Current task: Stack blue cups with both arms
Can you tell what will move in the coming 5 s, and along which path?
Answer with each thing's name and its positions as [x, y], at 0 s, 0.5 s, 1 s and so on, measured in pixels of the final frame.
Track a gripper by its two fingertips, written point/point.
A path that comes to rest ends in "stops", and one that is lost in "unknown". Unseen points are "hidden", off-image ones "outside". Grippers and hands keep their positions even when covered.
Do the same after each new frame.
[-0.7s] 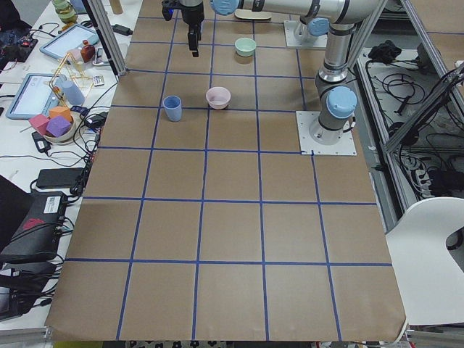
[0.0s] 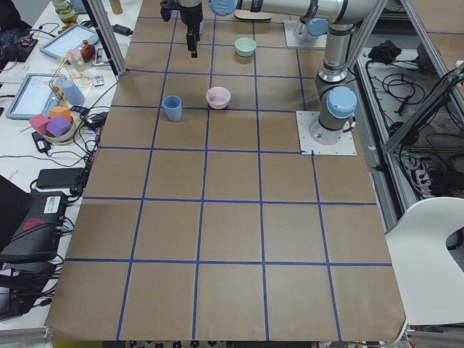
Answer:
blue cup: [173, 108] [173, 108] [173, 108] [173, 107] [173, 95] [173, 82] [181, 74] [192, 66] stops
right gripper: [194, 58]/[192, 52] [186, 73]/[183, 68] [178, 88]/[173, 83] [171, 99]/[165, 96] [172, 87]/[167, 84] [174, 74]/[169, 71] [182, 65]/[179, 63] [193, 58]/[190, 55] [196, 52]/[194, 48] [197, 46]/[195, 41] [200, 49]/[199, 44]

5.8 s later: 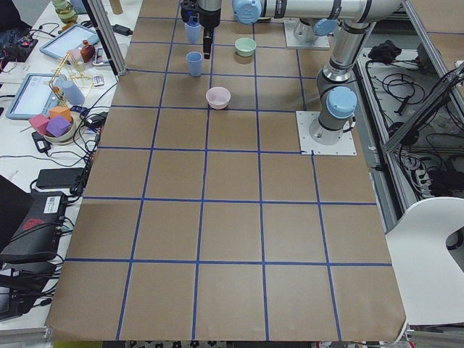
blue cup: [193, 31] [193, 36] [193, 41] [193, 46] [193, 49] [193, 52] stops
left gripper: [190, 24]/[195, 22] [190, 28]/[195, 28] [190, 31]/[195, 33] [191, 35]/[195, 37] [190, 36]/[194, 35] [189, 37]/[193, 32] [188, 38]/[192, 30] outside outside outside outside

